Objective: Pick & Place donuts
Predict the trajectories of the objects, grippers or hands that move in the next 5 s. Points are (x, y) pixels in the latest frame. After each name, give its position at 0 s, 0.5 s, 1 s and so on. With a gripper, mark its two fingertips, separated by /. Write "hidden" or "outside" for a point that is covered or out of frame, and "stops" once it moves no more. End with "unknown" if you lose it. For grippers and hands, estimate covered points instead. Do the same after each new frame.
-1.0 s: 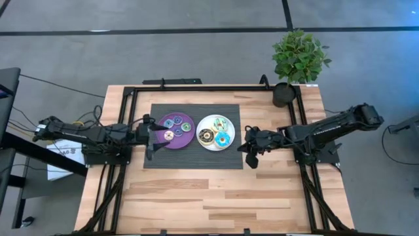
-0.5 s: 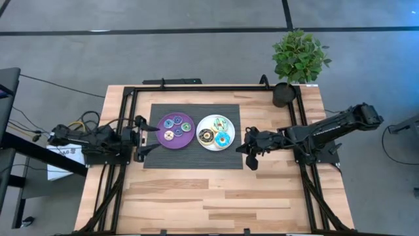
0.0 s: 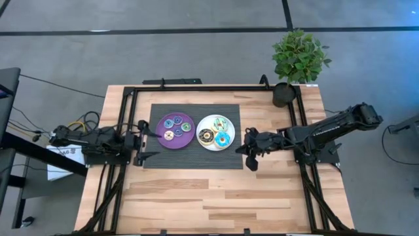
robot's left gripper: (162, 137)/(160, 152) (163, 135)/(161, 149) (164, 135)/(163, 148) (165, 130)/(164, 143) stops
robot's right gripper: (235, 151)/(235, 151) (235, 153)/(235, 153) (235, 148)/(235, 148) (243, 145)/(243, 145) (252, 140)/(252, 140) (262, 137)/(262, 137) stops

